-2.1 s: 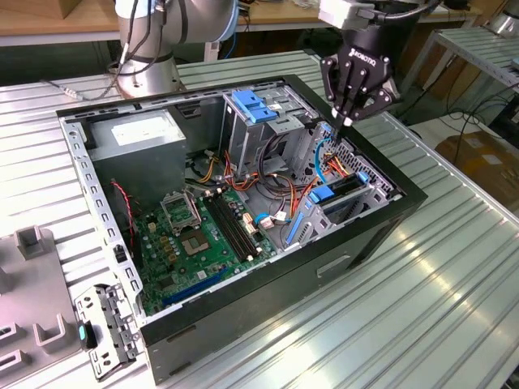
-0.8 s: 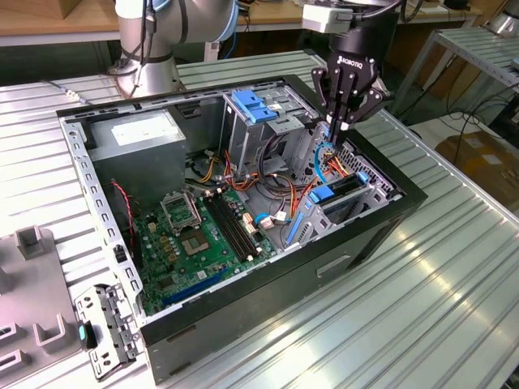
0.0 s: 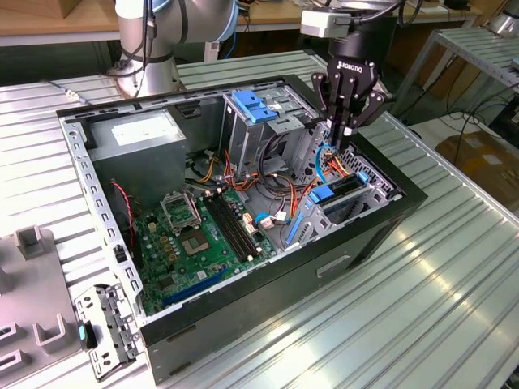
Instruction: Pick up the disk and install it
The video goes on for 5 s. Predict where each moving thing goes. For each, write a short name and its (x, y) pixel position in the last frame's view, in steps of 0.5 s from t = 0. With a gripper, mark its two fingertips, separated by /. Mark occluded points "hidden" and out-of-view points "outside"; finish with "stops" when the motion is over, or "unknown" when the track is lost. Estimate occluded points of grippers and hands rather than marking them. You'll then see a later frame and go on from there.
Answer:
gripper: (336, 144)/(343, 147) (339, 146)/(342, 147) (339, 146)/(342, 147) (340, 149)/(343, 151) (340, 150)/(343, 152) (342, 152)/(345, 154) (342, 156)/(345, 158) (337, 158)/(340, 160) (337, 163)/(340, 165) (340, 168)/(343, 170) (341, 169)/(344, 172)

